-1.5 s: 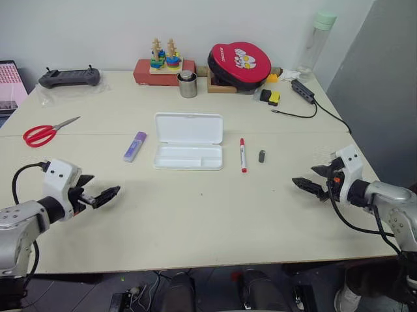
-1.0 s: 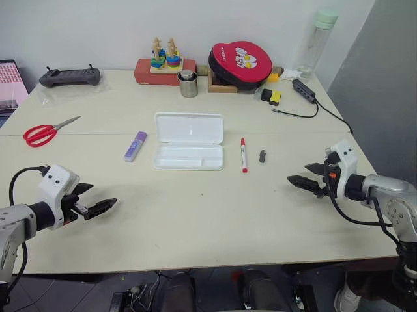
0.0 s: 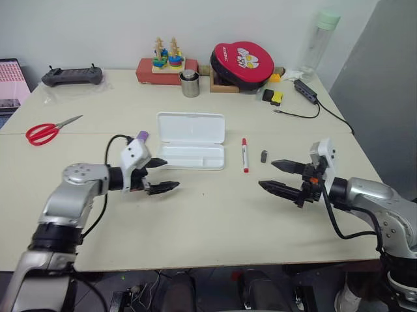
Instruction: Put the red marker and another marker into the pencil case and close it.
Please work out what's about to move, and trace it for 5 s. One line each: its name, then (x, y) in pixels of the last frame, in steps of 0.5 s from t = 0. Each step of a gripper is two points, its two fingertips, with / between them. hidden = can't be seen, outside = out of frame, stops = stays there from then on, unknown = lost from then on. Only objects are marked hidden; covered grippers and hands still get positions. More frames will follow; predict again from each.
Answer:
white plastic pencil case: (189, 142) (188, 144) (187, 145) (186, 150) (187, 160) (187, 171) (187, 175) stops
red and white marker: (244, 155) (244, 155) (244, 155) (244, 155) (244, 155) (244, 155) (244, 155) (240, 142) (208, 116) (192, 178) (191, 186)
left gripper: (168, 162)/(180, 183) (180, 165)/(188, 180) (191, 168)/(197, 176) (199, 173)/(203, 177) (201, 167)/(207, 180) (203, 161)/(212, 182) (210, 133)/(228, 155) (204, 129)/(224, 150) (165, 156)/(183, 177) (141, 167)/(161, 183) (128, 153)/(151, 162)
right gripper: (271, 162)/(258, 182) (265, 155)/(252, 176) (260, 148)/(245, 169) (255, 141)/(239, 164) (254, 151)/(237, 166) (253, 160)/(236, 168) (256, 165)/(237, 168) (248, 151)/(243, 153) (221, 124)/(215, 130) (204, 170)/(201, 180) (195, 147)/(189, 167)

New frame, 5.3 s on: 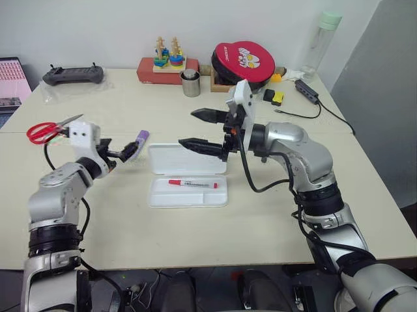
purple highlighter: (136, 146) (138, 145) (147, 127) (155, 109) (177, 183) (176, 197) (175, 201) stops
small dark gray eraser: (263, 156) (263, 156) hidden hidden hidden hidden hidden hidden (263, 156) hidden (217, 197)
left gripper: (112, 139)/(139, 143) (126, 151)/(149, 154) (134, 133)/(151, 138) (142, 114)/(152, 123) (167, 177)/(169, 190) (167, 185)/(167, 202) (181, 172)/(186, 191) (205, 149)/(218, 168) (228, 126)/(249, 146) (211, 140)/(227, 163) (189, 157)/(199, 185)
right gripper: (190, 113)/(178, 141) (194, 101)/(178, 131) (201, 112)/(190, 143) (209, 124)/(202, 155) (216, 133)/(209, 163) (217, 136)/(210, 165) (230, 141)/(222, 164) (251, 148)/(242, 161) (272, 155)/(262, 157) (250, 170)/(245, 173) (227, 186)/(222, 191)

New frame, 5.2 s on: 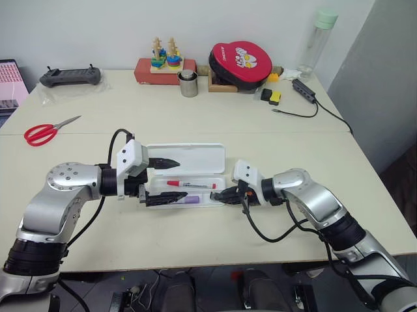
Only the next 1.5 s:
white plastic pencil case: (187, 175) (187, 175) (187, 175) (186, 191)
left gripper: (180, 164)/(188, 194) (173, 150)/(187, 174) (142, 131)/(164, 146) (137, 159)/(155, 180)
right gripper: (218, 192)/(212, 198) (212, 165)/(205, 188) (213, 125)/(210, 127) (197, 176)/(196, 179)

